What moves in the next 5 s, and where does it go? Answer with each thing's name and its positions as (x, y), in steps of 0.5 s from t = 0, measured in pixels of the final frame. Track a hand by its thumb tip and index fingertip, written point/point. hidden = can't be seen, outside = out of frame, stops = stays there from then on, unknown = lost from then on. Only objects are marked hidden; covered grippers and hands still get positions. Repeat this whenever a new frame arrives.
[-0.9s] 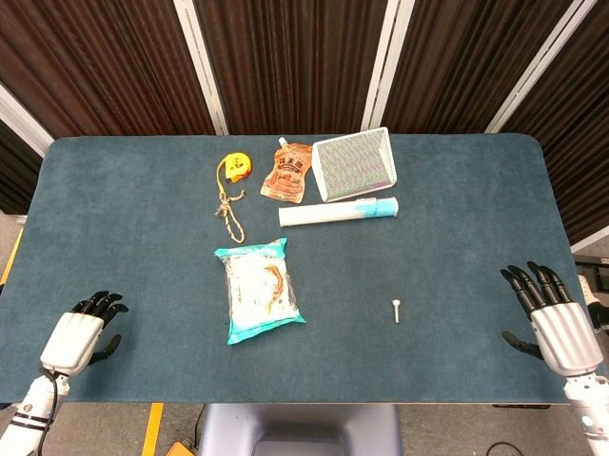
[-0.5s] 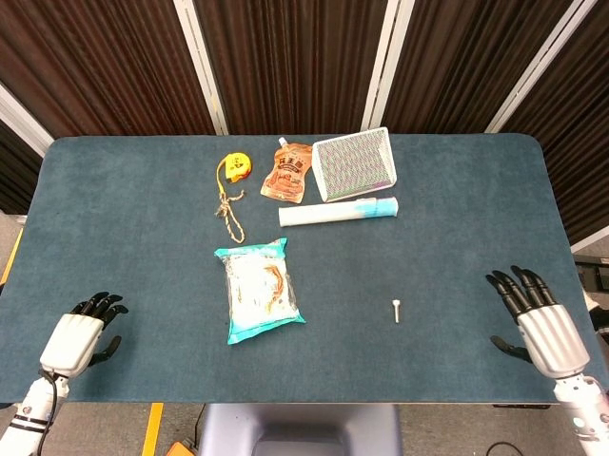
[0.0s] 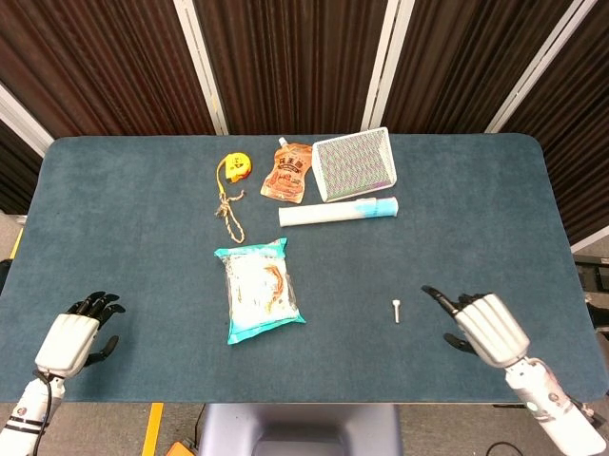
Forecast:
right robot hand: (445, 336)/(423, 288) (423, 327)/(402, 294) (407, 320)/(388, 300) (400, 316)/(385, 304) (397, 316)/(383, 305) (393, 316)/(378, 308) (390, 316)/(375, 310) (389, 316)/(374, 310) (390, 314)/(377, 309) (391, 313)/(382, 308) (392, 313)/(384, 307)

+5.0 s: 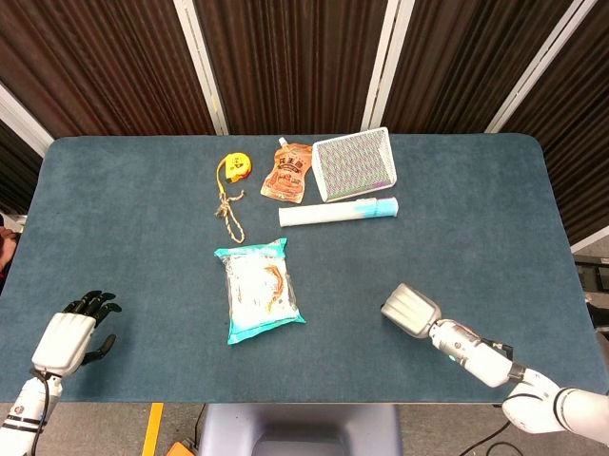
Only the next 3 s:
right robot hand: (392, 313)/(384, 307) (397, 310)/(390, 304) (405, 305)/(400, 298) (404, 301)/(398, 294) (404, 303)/(393, 294) (442, 311)/(432, 290) (465, 316)/(456, 288)

